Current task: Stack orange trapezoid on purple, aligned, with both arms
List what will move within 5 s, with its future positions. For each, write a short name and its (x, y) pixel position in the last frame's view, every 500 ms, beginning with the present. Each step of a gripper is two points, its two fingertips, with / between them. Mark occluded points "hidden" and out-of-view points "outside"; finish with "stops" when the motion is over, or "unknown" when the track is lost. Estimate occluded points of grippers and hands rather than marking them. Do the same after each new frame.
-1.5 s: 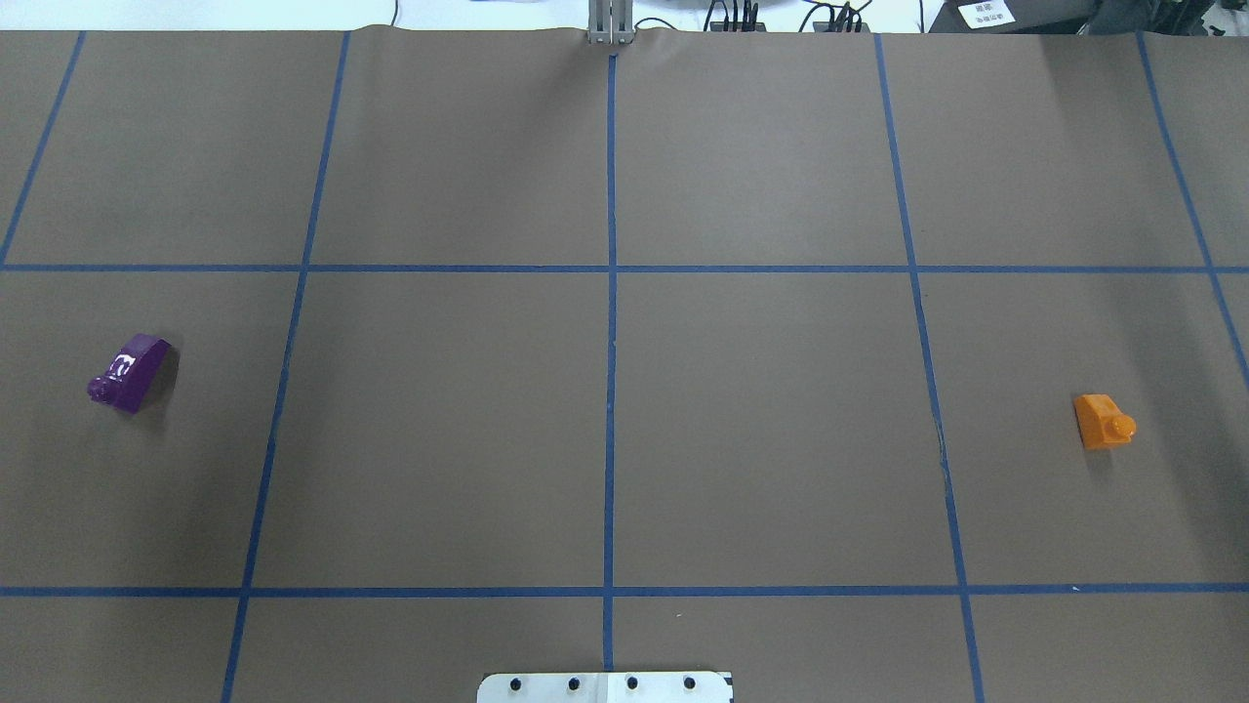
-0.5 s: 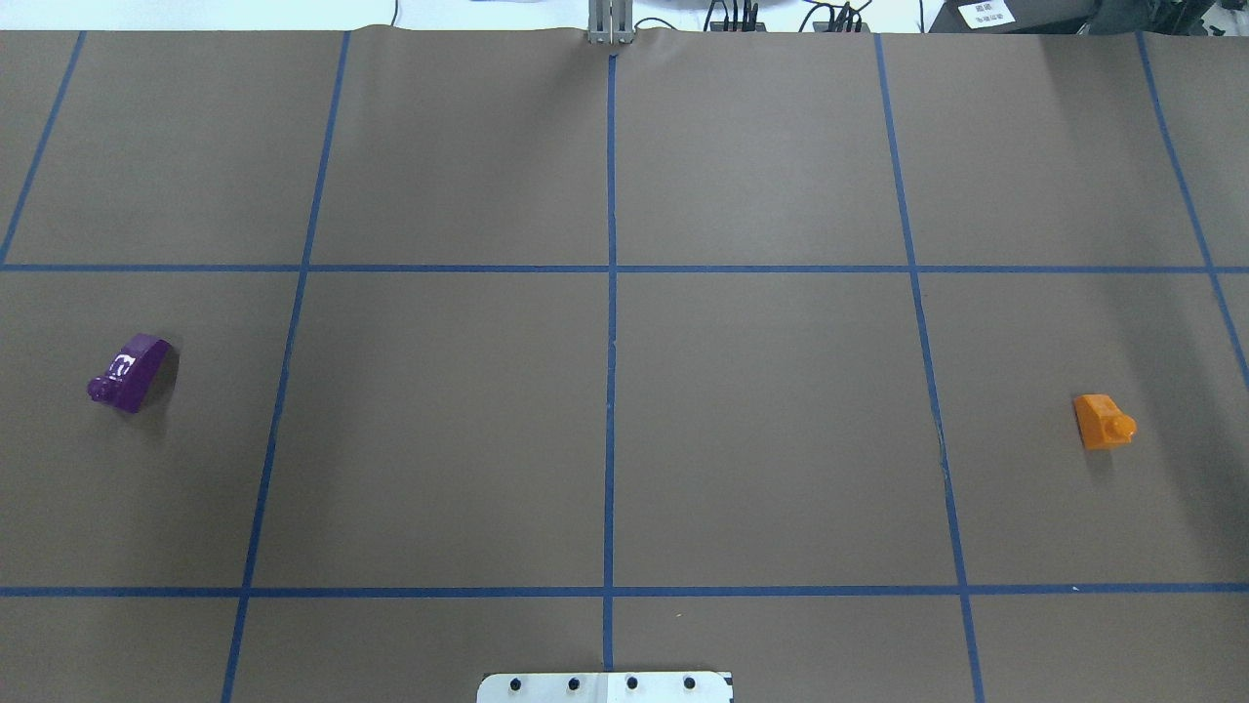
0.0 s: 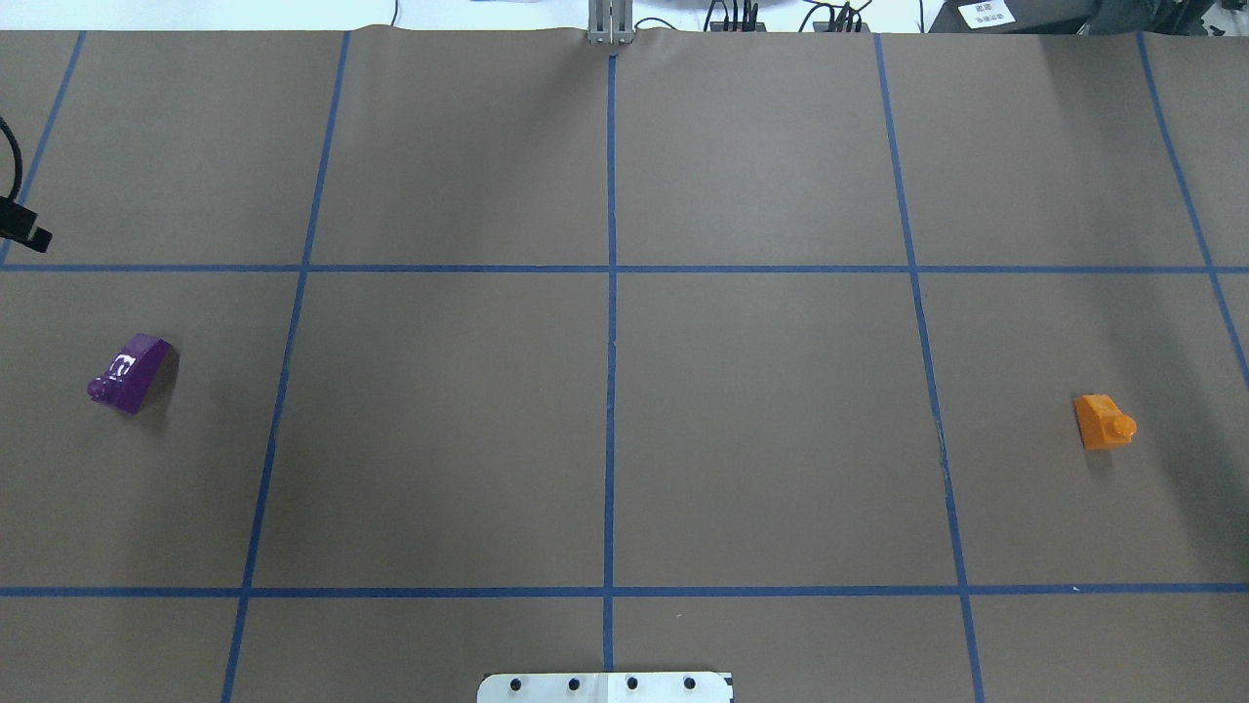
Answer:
purple trapezoid block: (131, 371) (131, 371) (131, 371) (131, 371) (131, 371) (132, 371) (154, 362) (231, 315) (409, 285) (553, 275) (594, 290)
robot's left gripper: outside/(42, 244) (57, 299)/(130, 310) (75, 343)/(145, 356) (78, 369)/(147, 384) (88, 383)/(153, 398) (98, 393)/(144, 403) (125, 392)/(150, 397) (212, 338)/(238, 342) (402, 297)/(428, 305) (527, 295)/(551, 305) (568, 301)/(590, 313)

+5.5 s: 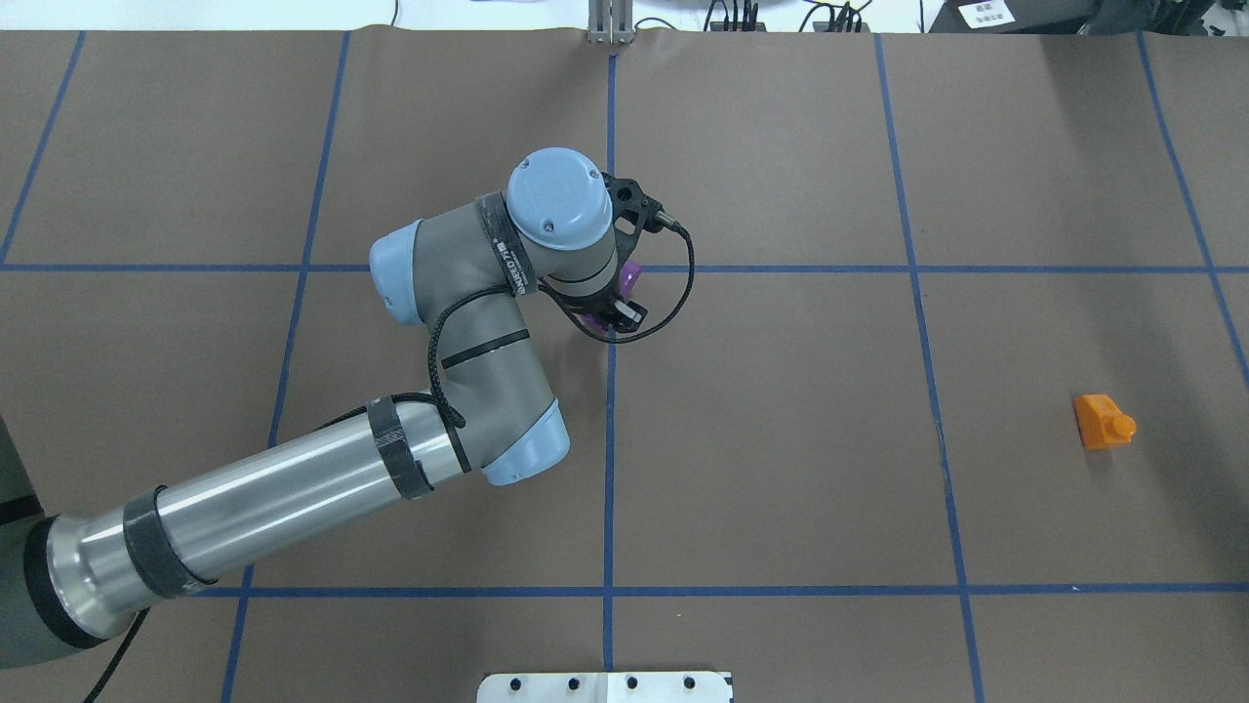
robot's left gripper: (586, 308)/(607, 320) (589, 312)/(611, 325) (568, 295)/(624, 321) (540, 257)/(606, 277) (501, 233)/(572, 251) (476, 240)/(548, 258) (463, 247)/(534, 265) (451, 255)/(521, 272) (450, 261)/(519, 279) (448, 263)/(517, 281) (439, 258)/(508, 276)
robot's right gripper: outside outside outside outside (1201, 306)/outside (1155, 368)/(1235, 374) (1096, 415)/(1170, 415) (1074, 435)/(1146, 431) (1074, 436)/(1141, 431) (1082, 437)/(1124, 433) (1070, 419)/(1096, 417)

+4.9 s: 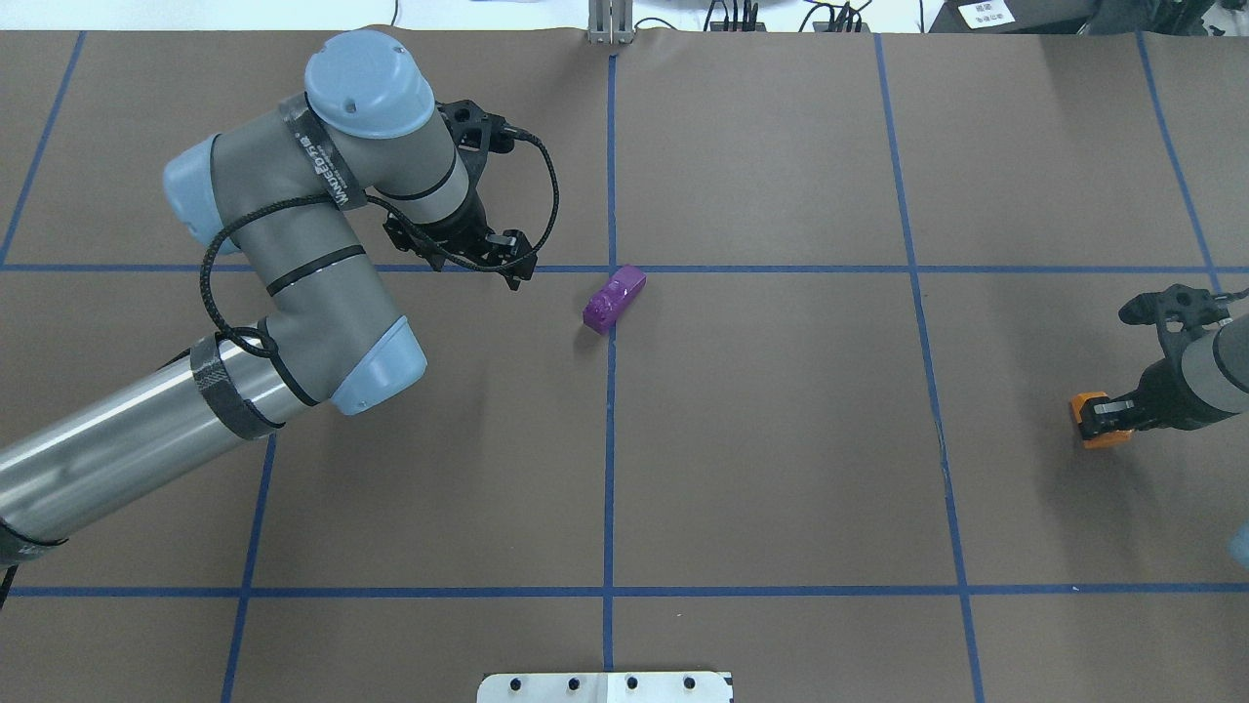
orange trapezoid block: (1101, 420) (986, 326) (780, 253) (631, 271) (606, 285) (599, 282) (595, 287) stops
robot's left gripper: (441, 260)/(510, 278) (386, 230)/(455, 250) (253, 194)/(318, 222) (139, 179)/(202, 212) (117, 180)/(179, 212) (114, 185)/(176, 218) stops
robot's right gripper: (1074, 424)/(1100, 423) (963, 327)/(989, 331) (742, 255)/(769, 266) (624, 273)/(647, 288) (596, 287)/(616, 304) (590, 281)/(609, 298) (588, 291)/(607, 308) stops

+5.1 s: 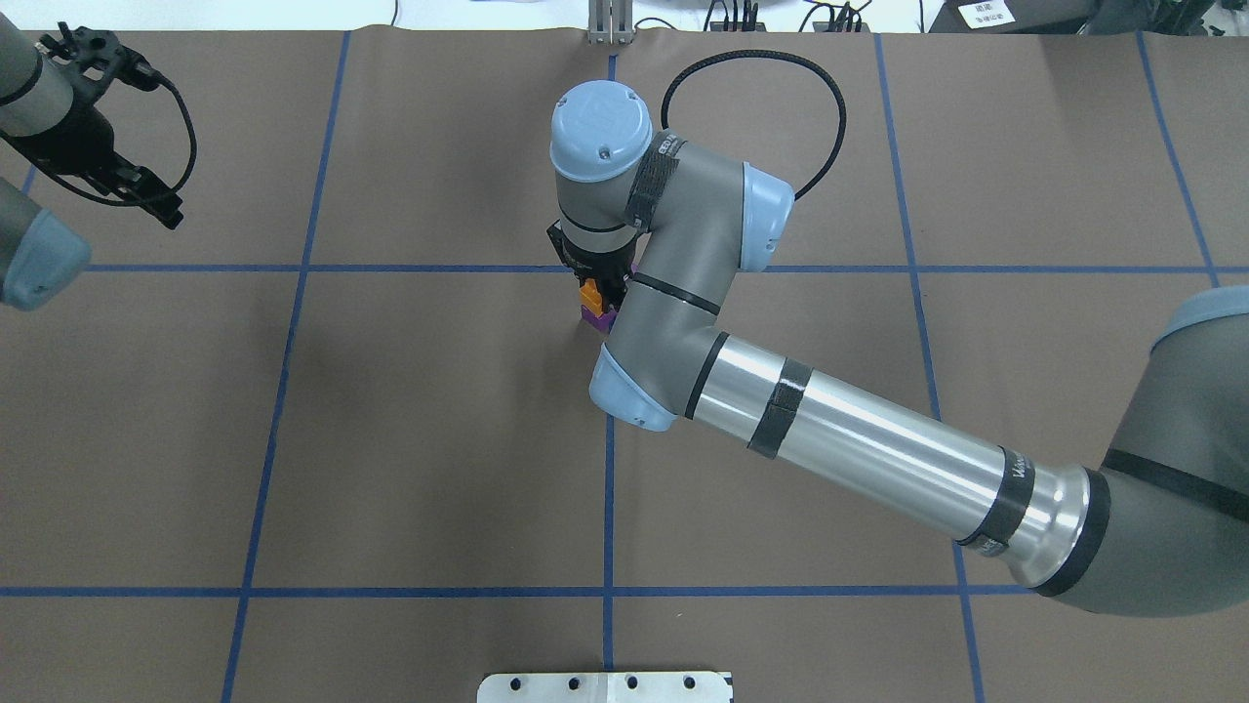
robot's left gripper: (112, 189)/(174, 222) (111, 191)/(172, 223) (110, 193)/(172, 225) (109, 195)/(170, 227) (60, 199)/(122, 230) outside outside outside outside outside outside
robot's right gripper: (589, 292)/(608, 308) (592, 295)/(611, 311) (587, 291)/(611, 312) (560, 253)/(615, 300) (604, 234)/(677, 276) (835, 229)/(921, 245) (1075, 202)/(1162, 201) (1190, 202)/outside outside outside outside

